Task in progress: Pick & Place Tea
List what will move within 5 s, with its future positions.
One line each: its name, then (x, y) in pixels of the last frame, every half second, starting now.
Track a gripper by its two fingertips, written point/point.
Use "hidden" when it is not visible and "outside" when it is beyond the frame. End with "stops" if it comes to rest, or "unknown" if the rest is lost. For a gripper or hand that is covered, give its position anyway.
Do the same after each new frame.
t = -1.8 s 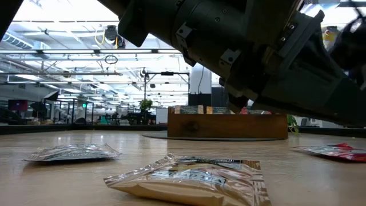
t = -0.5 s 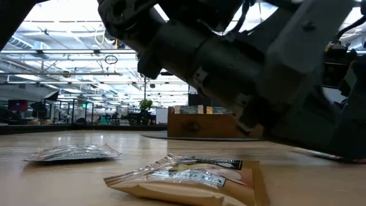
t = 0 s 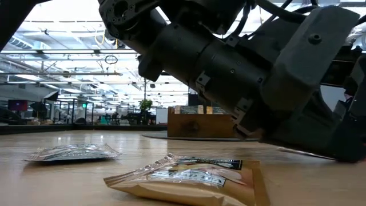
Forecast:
red strawberry tea packet: (328, 152) (324, 151) (322, 151) (320, 151) (318, 151) (319, 118) (321, 86) (320, 61) (313, 56) (309, 57) (303, 64)
robot's left gripper: (345, 176)/(351, 177) (335, 177)/(340, 178) (338, 178)/(343, 179) (342, 176)/(347, 177) (342, 175)/(347, 176) outside (303, 16)/outside (266, 23)/(282, 15) (285, 40)/(303, 30) (286, 44)/(288, 43) (273, 60)/(273, 60)
robot's right gripper: outside/(361, 178) (360, 172)/(355, 180) outside (362, 183)/(355, 188) (346, 182)/(345, 182) (326, 150)/(326, 150) (352, 43)/(352, 43) (341, 68)/(341, 68) (332, 62)/(332, 62) (332, 59)/(332, 59) (342, 45)/(332, 48)

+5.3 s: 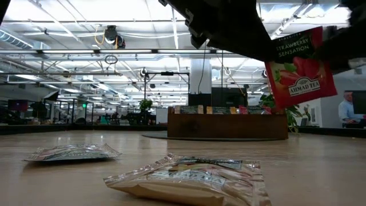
red strawberry tea packet: (300, 68) (297, 70) (291, 65) (289, 36) (265, 61) (260, 81) (257, 99) (258, 114) (257, 117) stops
robot's left gripper: (273, 59)/(273, 59) (272, 61)/(272, 61) (271, 63)/(273, 63) (228, 7)/outside outside (246, 2)/outside outside outside outside (251, 0)/outside (251, 13)/(251, 8)
robot's right gripper: (319, 55)/(300, 65) (295, 60)/(284, 67) (294, 64)/(294, 64) (290, 33)/(290, 33) (267, 53)/(267, 53) (259, 81)/(259, 81) (257, 96)/(257, 96) (258, 110)/(258, 110) (254, 97)/(253, 99) (250, 94)/(250, 94) (252, 106)/(252, 106)

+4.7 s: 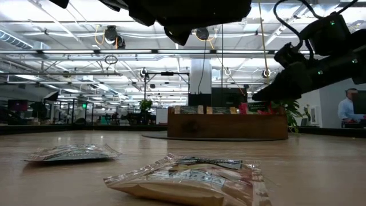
tan vanilla cinnamon tea packet: (194, 179) (194, 179) (194, 179) (194, 179) (194, 179) (194, 179) (194, 179) (194, 179) (232, 164) (252, 162) (253, 161)
robot's left gripper: (252, 9)/(253, 4) (251, 13)/(251, 8) (250, 13)/(251, 8) (235, 34)/(236, 28) (147, 91)/(143, 86) (164, 83)/(162, 79) (144, 154)/(138, 154) (172, 152)/(168, 151) (204, 196)/(205, 197) (233, 153)/(235, 154) (231, 127)/(233, 127)
robot's right gripper: (248, 96)/(248, 96) (248, 96)/(248, 96) (260, 41)/(260, 41) (312, 18)/(312, 18) (271, 91)/(271, 91) (315, 93)/(315, 93) (299, 96)/(299, 96) (300, 96)/(300, 96) (299, 97)/(299, 97) (283, 99)/(283, 99) (303, 126)/(303, 126)

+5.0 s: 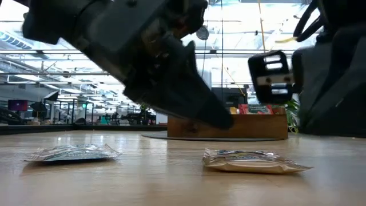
tan vanilla cinnamon tea packet: (253, 161) (238, 156) (238, 156) (239, 157) (240, 157) (241, 157) (242, 157) (241, 149) (234, 103) (211, 66) (184, 32)
robot's left gripper: (231, 127)/(233, 127) (223, 125)/(225, 125) (185, 107)/(192, 104) (175, 131)/(195, 120) (192, 158)/(214, 147) (185, 164)/(207, 150) (204, 153)/(216, 145) (219, 139)/(220, 139) (235, 97)/(235, 96) (191, 11)/(192, 11) outside
robot's right gripper: (303, 126)/(303, 126) (272, 188)/(272, 188) (283, 202)/(283, 202) outside outside outside outside (267, 183)/(267, 183) (324, 95)/(324, 95) (289, 105)/(289, 105) (236, 41)/(234, 42)

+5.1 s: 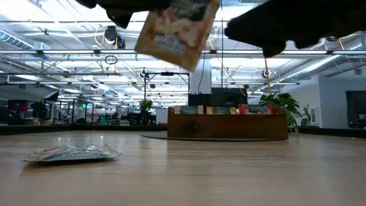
tan vanilla cinnamon tea packet: (179, 25) (188, 34) (191, 40) (193, 40) (193, 42) (195, 53) (196, 64) (193, 80) (189, 101) (190, 114) (190, 115)
robot's left gripper: (170, 4)/(170, 3) (183, 11)/(183, 10) (187, 16)/(187, 16) (191, 21)/(191, 21) (191, 21)/(191, 19) outside outside (182, 25)/(177, 20) (184, 31)/(179, 27) (181, 39)/(176, 35) (194, 46)/(191, 42)
robot's right gripper: (228, 32)/(226, 35) (221, 18)/(209, 39) (217, 16)/(206, 36) (209, 35)/(204, 42) (206, 37)/(206, 37) (212, 58)/(212, 58) (210, 49)/(210, 49) (199, 74)/(199, 74) (193, 91)/(193, 91) (194, 108)/(194, 108) (194, 108)/(194, 108)

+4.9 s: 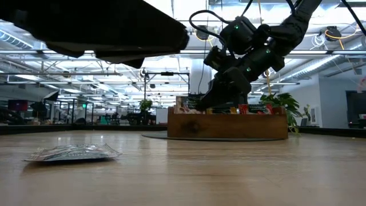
robot's left gripper: (191, 43)/(187, 39) (196, 43)/(193, 39) (191, 53)/(188, 49) (284, 21)/(285, 19) (302, 109)/(304, 109) (300, 110)/(305, 111) (313, 92)/(317, 92) (331, 88)/(338, 86) (337, 73)/(345, 71) stops
robot's right gripper: (194, 108)/(194, 108) (191, 97)/(190, 97) (228, 28)/(226, 29) outside (344, 43)/(343, 43) (329, 55)/(328, 55) (328, 54)/(327, 54) outside outside outside outside

